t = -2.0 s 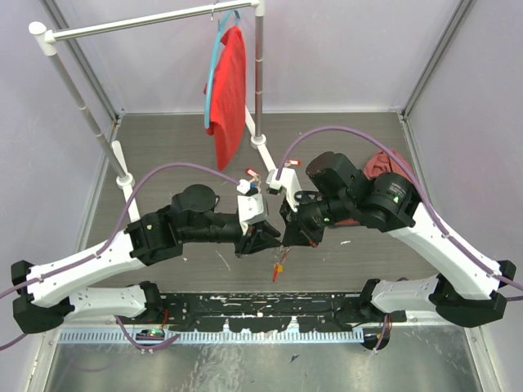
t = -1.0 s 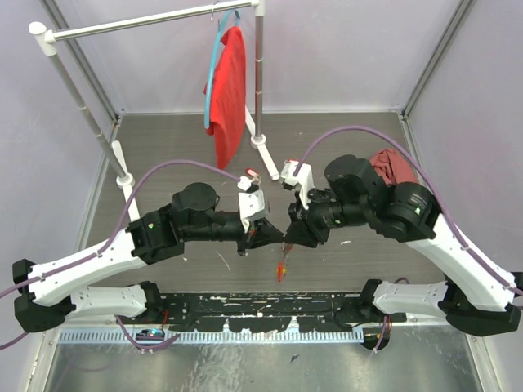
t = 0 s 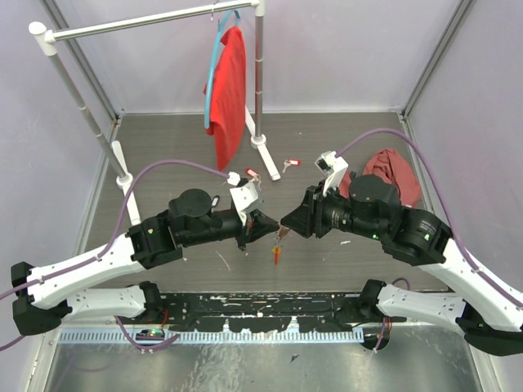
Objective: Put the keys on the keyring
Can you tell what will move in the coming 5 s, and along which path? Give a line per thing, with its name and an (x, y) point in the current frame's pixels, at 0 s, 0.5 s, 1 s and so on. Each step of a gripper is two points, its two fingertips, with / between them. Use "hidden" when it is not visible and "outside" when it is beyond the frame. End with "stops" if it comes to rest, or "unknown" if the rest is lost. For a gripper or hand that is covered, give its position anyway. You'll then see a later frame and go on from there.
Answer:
key with red tag: (283, 232) (284, 233) (281, 231) (282, 232) (281, 231) (281, 232) (283, 232) (284, 232) (287, 236) (287, 240) (286, 243)
key with yellow tag: (274, 249) (278, 259) (271, 253) (271, 248) (279, 256) (274, 249) (272, 250) (270, 251) (271, 258) (274, 261) (276, 261)
robot's right gripper: (283, 220)/(289, 217) (283, 223)/(288, 220) (284, 223)/(285, 223) (286, 223)/(287, 222) (286, 223)/(289, 222) (287, 225)/(287, 225) (283, 224)/(283, 224) (283, 224)/(284, 223) (296, 221)/(301, 214) (288, 231)/(290, 222) (284, 232)/(285, 228)

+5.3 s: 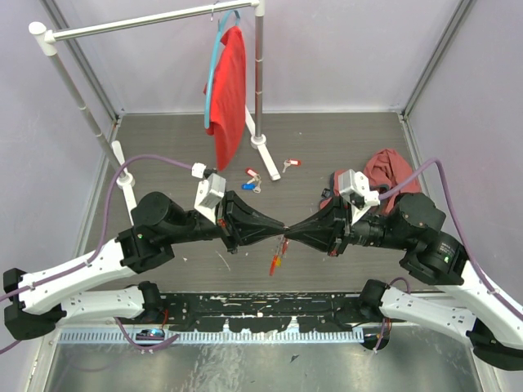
metal keyring with red handle: (276, 254) (282, 254) (288, 255) (292, 255) (286, 257) (285, 260) (292, 260) (285, 254) (284, 249) stops
key with red tag: (285, 244) (289, 244) (293, 244) (295, 245) (293, 249) (293, 251) (294, 250) (290, 243) (287, 234) (290, 234) (291, 236)
key with yellow tag: (278, 261) (283, 263) (298, 267) (305, 269) (290, 264) (283, 263) (292, 266) (275, 258) (279, 255) (278, 254) (275, 258)
robot's left gripper: (285, 227)/(285, 227) (277, 217)/(281, 235) (271, 217)/(276, 231) (283, 227)/(285, 236) (288, 232)/(290, 240) (292, 236)/(292, 241) (292, 239)/(292, 239) (286, 233)/(286, 233) (282, 226)/(282, 226) (286, 225)/(286, 225) (287, 226)/(287, 226)
robot's right gripper: (283, 231)/(283, 231) (293, 227)/(293, 227) (297, 233)/(297, 233) (299, 239)/(299, 239) (297, 241)/(297, 241) (294, 240)/(294, 240) (295, 242)/(295, 242) (296, 233)/(299, 227) (293, 228)/(296, 223) (293, 228)/(297, 219) (289, 228)/(291, 223)

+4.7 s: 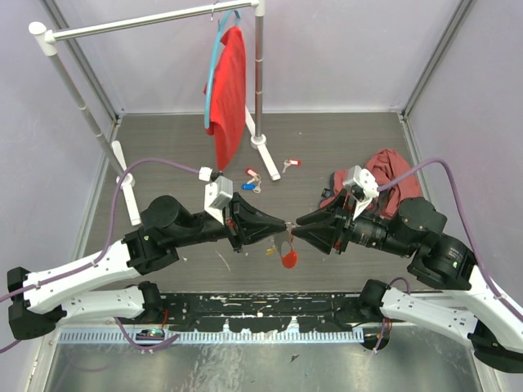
key with yellow tag: (270, 251) (279, 264) (290, 259) (286, 255) (283, 266) (286, 256) (280, 257) (275, 258) (279, 250) (272, 254) (282, 261)
robot's left gripper: (286, 225)/(286, 225) (287, 226)/(287, 226) (284, 226)/(285, 232) (280, 226)/(283, 237) (285, 226)/(288, 240) (289, 229)/(290, 236) (290, 233)/(290, 233) (286, 232)/(286, 232) stops
robot's right gripper: (291, 229)/(295, 220) (289, 227)/(289, 227) (293, 225)/(293, 225) (292, 230)/(292, 230) (293, 232)/(293, 232) (291, 233)/(291, 233) (291, 233)/(291, 233) (299, 224)/(305, 213) (292, 226)/(298, 222) (290, 224)/(294, 221) (289, 225)/(289, 225)

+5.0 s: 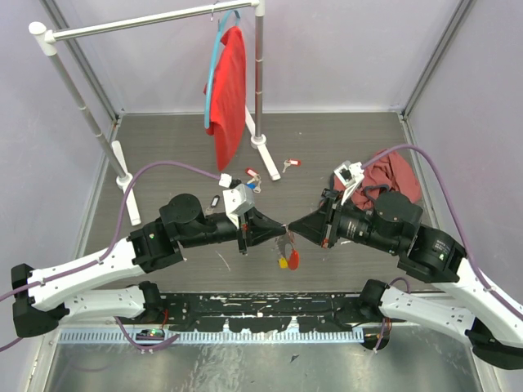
metal keyring with red handle: (288, 249) (289, 248) (289, 248) (289, 248) (289, 248) (289, 248) (288, 248) (283, 243) (272, 235) (266, 232) (260, 231)
key with red tag: (291, 235) (290, 234) (290, 234) (289, 234) (289, 233) (289, 233) (290, 234) (283, 231) (272, 225) (285, 225) (284, 234)
key with yellow tag: (283, 261) (284, 253) (280, 254) (276, 255) (280, 254) (283, 255) (279, 257) (275, 251) (256, 245) (249, 240) (230, 238)
robot's left gripper: (286, 229)/(286, 229) (286, 229)/(286, 229) (286, 229)/(286, 229) (286, 229)/(286, 229) (286, 229)/(286, 229) (286, 229)/(286, 229) (286, 229)/(286, 229) (280, 223)/(280, 223) (264, 214)/(264, 214) (280, 217)/(280, 217) (276, 205)/(287, 219)
robot's right gripper: (289, 225)/(289, 225) (290, 225)/(290, 225) (293, 224)/(293, 224) (291, 225)/(291, 225) (293, 222)/(293, 222) (291, 222)/(291, 222) (289, 221)/(291, 221) (299, 217)/(311, 213) (308, 213)/(332, 209) (316, 214)/(340, 211) (325, 214)/(352, 214)

